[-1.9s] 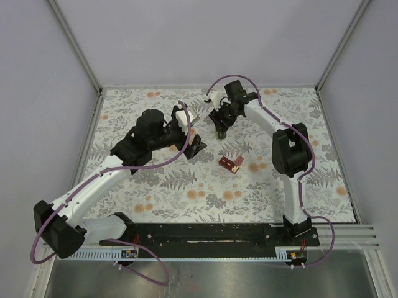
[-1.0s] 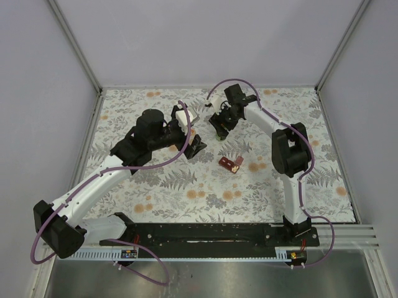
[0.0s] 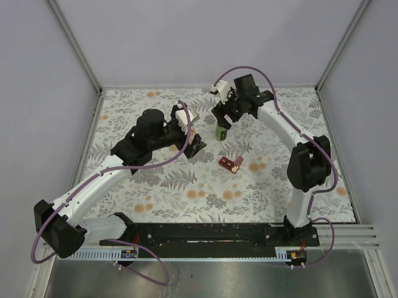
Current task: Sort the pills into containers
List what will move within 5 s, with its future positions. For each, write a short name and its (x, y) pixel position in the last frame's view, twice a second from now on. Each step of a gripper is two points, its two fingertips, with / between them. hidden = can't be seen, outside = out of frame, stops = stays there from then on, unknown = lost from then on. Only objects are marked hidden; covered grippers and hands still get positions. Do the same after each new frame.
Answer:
robot's left gripper: (193, 125)/(206, 144) (183, 122)/(198, 137) (180, 125)/(195, 137) (190, 133)/(203, 146) (207, 147)/(212, 165) (222, 153)/(215, 171) (227, 152)/(218, 167) (227, 154)/(217, 168) (227, 157)/(218, 169) (227, 160)/(219, 171) (226, 160)/(221, 168)
robot's right gripper: (219, 125)/(229, 112) (230, 133)/(241, 118) (239, 157)/(250, 143) (239, 163)/(247, 153) (243, 162)/(250, 153) (249, 158)/(258, 153) (257, 159)/(267, 155) (256, 160)/(266, 157) stops

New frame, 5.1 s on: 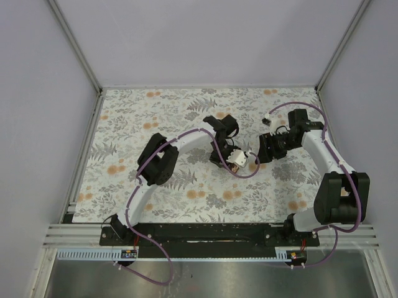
red pill organizer: (230, 164) (229, 165) (229, 161) (230, 154) (230, 155) (230, 156) (230, 155) (230, 155) (230, 154) stops
robot's left gripper: (226, 160)/(221, 168) (224, 162)/(220, 169) (221, 159)/(218, 167) (222, 151)/(221, 160) (222, 153)/(221, 162) (220, 154)/(220, 163) (221, 153)/(221, 162) (220, 152)/(220, 161) (218, 154)/(219, 163) (220, 151)/(221, 160) (220, 149)/(221, 158)
robot's right gripper: (256, 162)/(264, 159) (258, 162)/(267, 159) (252, 155)/(263, 155) (245, 140)/(254, 143) (235, 140)/(244, 143) (234, 137)/(242, 140) (233, 139)/(241, 143) (233, 146)/(241, 149) (233, 146)/(241, 149) (232, 149)/(239, 152) (232, 150)/(237, 153)

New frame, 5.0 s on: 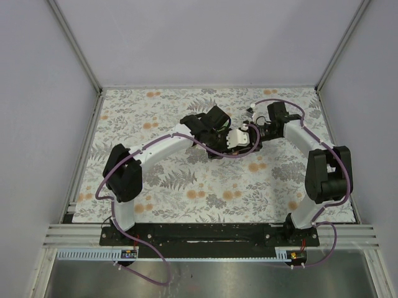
robot's left gripper: (220, 149)/(221, 158) (219, 150)/(221, 159) (221, 150)/(222, 159) (221, 151)/(222, 160) (221, 151)/(222, 160) (221, 152)/(222, 161) (221, 152)/(223, 160) (222, 145)/(224, 161) (220, 142)/(224, 163) (224, 142)/(227, 158) (225, 145)/(226, 154)

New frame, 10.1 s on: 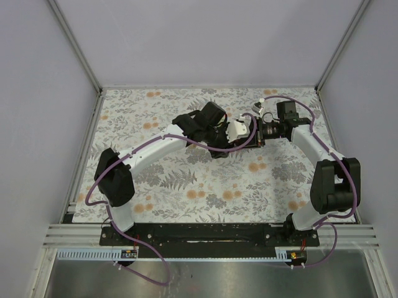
robot's left gripper: (225, 146)/(227, 157) (218, 138)/(224, 156) (217, 135)/(224, 153) (220, 134)/(226, 151) (223, 131)/(228, 147) (225, 135)/(228, 147) (226, 139)/(227, 148) (226, 141)/(227, 150) (226, 138)/(228, 151) (224, 138)/(228, 157) (225, 142)/(227, 150)
robot's right gripper: (235, 145)/(236, 147) (237, 143)/(238, 144) (238, 138)/(239, 140) (238, 137)/(238, 139) (238, 138)/(238, 140) (238, 139)/(238, 141) (238, 139)/(239, 141) (238, 144)/(239, 146) stops

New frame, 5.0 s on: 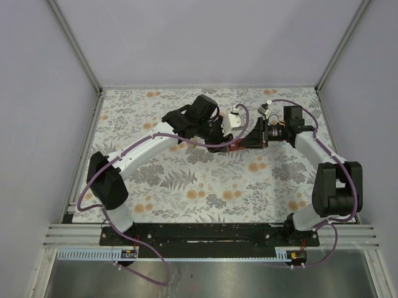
robot's left gripper: (225, 142)/(227, 150) (226, 139)/(226, 141) (223, 138)/(225, 143) (222, 135)/(224, 143) (222, 134)/(224, 142) (221, 131)/(225, 146) (225, 128)/(229, 148) (239, 134)/(240, 155) (237, 135)/(238, 154) (236, 140)/(237, 150) (236, 140)/(237, 150)

